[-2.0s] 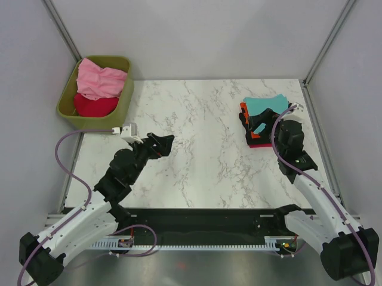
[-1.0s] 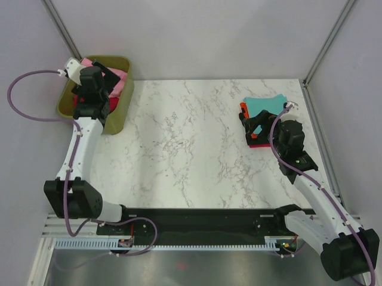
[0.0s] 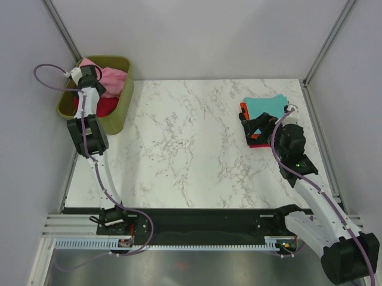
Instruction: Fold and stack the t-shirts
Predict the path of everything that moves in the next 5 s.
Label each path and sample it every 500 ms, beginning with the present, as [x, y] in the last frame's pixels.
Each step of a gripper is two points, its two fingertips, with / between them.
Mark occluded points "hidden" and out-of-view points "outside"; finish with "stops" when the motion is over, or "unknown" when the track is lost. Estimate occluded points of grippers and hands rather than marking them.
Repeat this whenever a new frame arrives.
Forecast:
pink t-shirt: [100, 80] [100, 80] [100, 80] [100, 80] [102, 80] [111, 77] [118, 72] [100, 76] [112, 73] [117, 83] [120, 93]
red t-shirt: [96, 103] [96, 103] [96, 103] [96, 103] [98, 102] [106, 94] [112, 86] [96, 93] [103, 89] [118, 92] [121, 101]
robot's left gripper: [89, 103]/[99, 93] [100, 84]/[100, 84] [80, 58]/[93, 45] [95, 105]/[107, 94] [101, 100]/[101, 100] [103, 70]/[103, 70] [113, 51]/[113, 51] [81, 55]/[81, 55] [91, 55]/[91, 55] [109, 61]/[118, 51] [107, 64]/[118, 51]

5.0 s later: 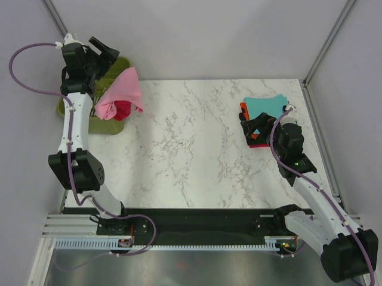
pink t-shirt: [120, 94] [120, 94] [120, 94] [120, 94] [121, 94] [125, 92] [154, 110] [200, 156] [205, 161] stops
robot's left gripper: [107, 66]/[118, 52] [119, 81]/[137, 72] [130, 79]/[151, 79] [134, 88]/[148, 90] [130, 91]/[130, 91] [111, 61]/[111, 61] [154, 43]/[154, 43] [148, 71]/[167, 67] [128, 112]/[147, 108] [108, 114]/[128, 107] [118, 108]/[118, 108]

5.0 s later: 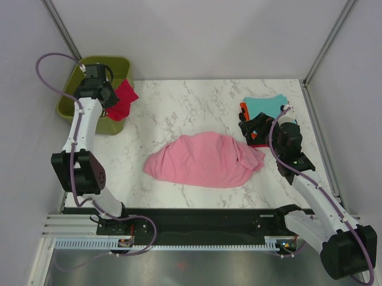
pink t-shirt: [205, 161] [205, 161] [205, 161] [205, 161] [205, 161] [205, 161] [205, 161] [204, 159] [197, 149] [202, 147] [207, 148]
red t-shirt: [121, 100] [95, 98] [91, 107] stops
teal-topped stack of folded shirts: [269, 119] [269, 119] [269, 119] [269, 119] [269, 119] [278, 119] [287, 118] stops
robot's left gripper: [113, 103]/[113, 103] [71, 94]/[87, 79] [129, 91]/[148, 81] [154, 149]/[171, 141] [162, 145]/[178, 139] [165, 144]/[181, 138] [168, 142]/[184, 137] [168, 141]/[185, 137] [166, 138]/[183, 135] [167, 145]/[184, 141] [157, 156]/[173, 152]
robot's right gripper: [240, 123]/[255, 128] [238, 125]/[253, 130] [238, 124]/[254, 129] [233, 130]/[246, 134] [227, 125]/[241, 127] [246, 125]/[262, 128] [228, 133]/[245, 135] [227, 142]/[227, 142] [219, 111]/[219, 111] [227, 106]/[227, 106] [239, 113]/[239, 113]

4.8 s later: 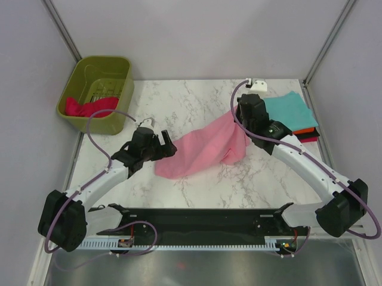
pink t-shirt: [207, 147] [207, 149] [208, 150] [205, 142] [190, 150] [190, 150] [180, 132] [186, 149] [196, 159] stops
robot's left gripper: [159, 152]/[176, 148] [152, 160]/[167, 155] [162, 161]/[162, 161] [153, 144]/[153, 144] [123, 138]/[123, 138] [122, 132]/[122, 132] [128, 123]/[128, 123] [116, 121]/[116, 121] [142, 117]/[158, 105] [144, 150]/[158, 140] [149, 153]/[163, 143]
robot's right gripper: [239, 109]/[239, 109] [238, 113]/[238, 113] [238, 114]/[238, 114] [246, 112]/[246, 112] [252, 112]/[252, 112] [242, 105]/[242, 105] [235, 102]/[235, 102] [242, 96]/[242, 96] [216, 124]/[234, 123] [229, 147]/[243, 148] [207, 149]/[220, 148]

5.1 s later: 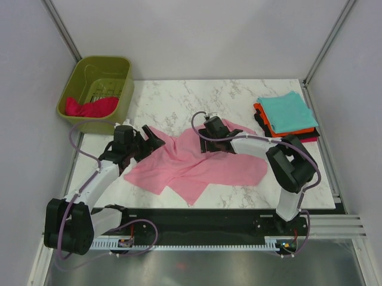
pink t-shirt: [198, 160] [194, 147] [195, 127] [195, 127] [195, 127] [195, 127] [195, 127] [194, 128] [191, 130] [188, 131] [187, 132]
robot's left gripper: [150, 152]/[164, 142] [153, 147]/[165, 139] [152, 152]/[165, 143] [140, 156]/[154, 147] [134, 158]/[147, 149] [134, 163]/[147, 153] [135, 167]/[146, 159] [143, 161]/[143, 161] [127, 157]/[127, 157] [121, 158]/[121, 158] [122, 160]/[122, 160]
robot's right gripper: [202, 149]/[215, 147] [190, 128]/[202, 126] [196, 115]/[211, 115] [227, 132]/[242, 133] [245, 144]/[254, 147] [248, 146]/[251, 147] [254, 142]/[255, 143] [252, 141]/[252, 141] [245, 141]/[261, 146] [247, 144]/[260, 150] [237, 145]/[251, 148]

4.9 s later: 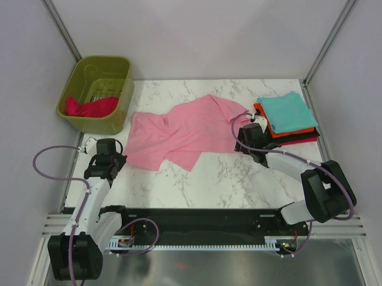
robot's right gripper: [238, 145]/[252, 147] [228, 148]/[243, 153] [227, 144]/[243, 150] [224, 148]/[239, 154] [245, 141]/[255, 149] [257, 141]/[267, 148] [249, 145]/[260, 154] [247, 144]/[256, 152] [252, 148]/[256, 151] [255, 149]/[260, 154] [243, 147]/[254, 155]

